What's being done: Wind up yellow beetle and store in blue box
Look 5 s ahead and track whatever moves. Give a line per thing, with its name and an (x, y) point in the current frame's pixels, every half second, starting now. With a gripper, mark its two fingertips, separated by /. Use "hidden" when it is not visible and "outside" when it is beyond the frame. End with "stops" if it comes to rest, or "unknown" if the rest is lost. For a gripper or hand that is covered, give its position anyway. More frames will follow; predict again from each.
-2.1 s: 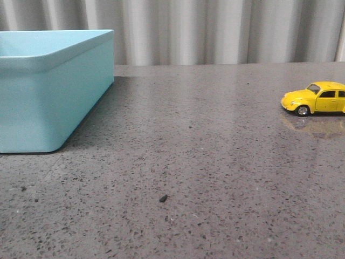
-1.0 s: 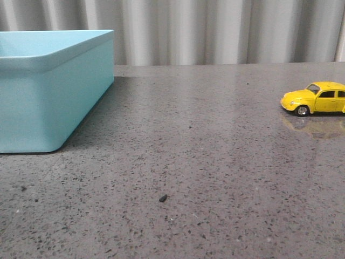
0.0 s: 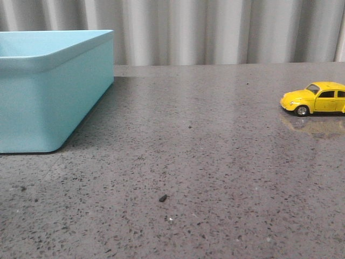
robot's right gripper: outside outside outside outside outside outside outside outside outside outside (326, 37)/(326, 37)

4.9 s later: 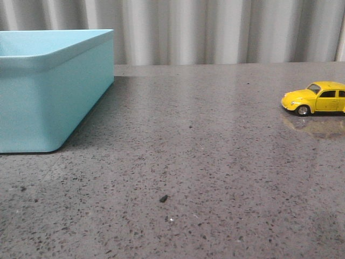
yellow toy beetle car: (320, 99) (320, 99) (320, 99) (320, 99) (320, 99) (320, 99) (319, 99) (327, 100) (335, 100) (343, 101) (329, 99)
robot's right gripper: (333, 37)/(333, 37) (315, 54)/(315, 54) (309, 60)/(309, 60) (309, 73)/(309, 73) (305, 76)/(305, 76) (301, 81)/(301, 81) (301, 81)/(301, 81) (303, 84)/(303, 84) (329, 86)/(329, 86) outside outside

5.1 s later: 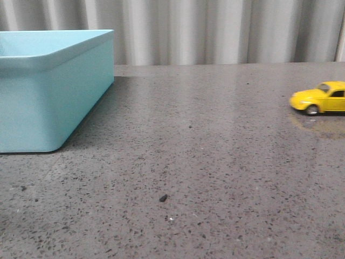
yellow toy beetle car: (326, 99) (201, 99) (166, 99) (131, 99) stops
robot's left gripper: outside outside outside outside outside outside (147, 3)/(147, 9) (146, 24)/(146, 35) (139, 49)/(141, 60) (140, 71)/(142, 82) (129, 73)/(131, 83)

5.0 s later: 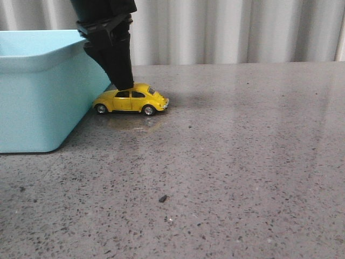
yellow toy beetle car: (131, 99) (131, 99) (131, 99) (131, 99) (133, 90) (153, 33) (119, 8) hidden hidden (34, 25) hidden
robot's left gripper: (129, 73)/(131, 83) (131, 79)/(131, 90) (132, 90)/(133, 101) (133, 95)/(134, 104) (133, 93)/(134, 101) (154, 35)/(157, 41) outside outside outside (44, 38)/(56, 40) (28, 71)/(40, 74)

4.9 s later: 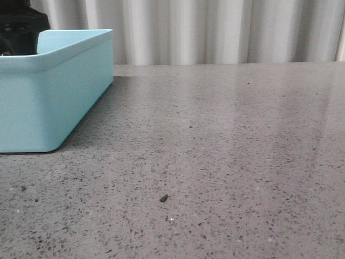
robot's left gripper: (30, 68)/(42, 71) (30, 85)/(42, 88) (30, 85)/(42, 89) (32, 86)/(43, 89) (35, 86)/(47, 89) (36, 86)/(48, 88) (37, 87)/(49, 90) (38, 89)/(50, 92) (36, 90)/(50, 93) (28, 69)/(53, 74) outside

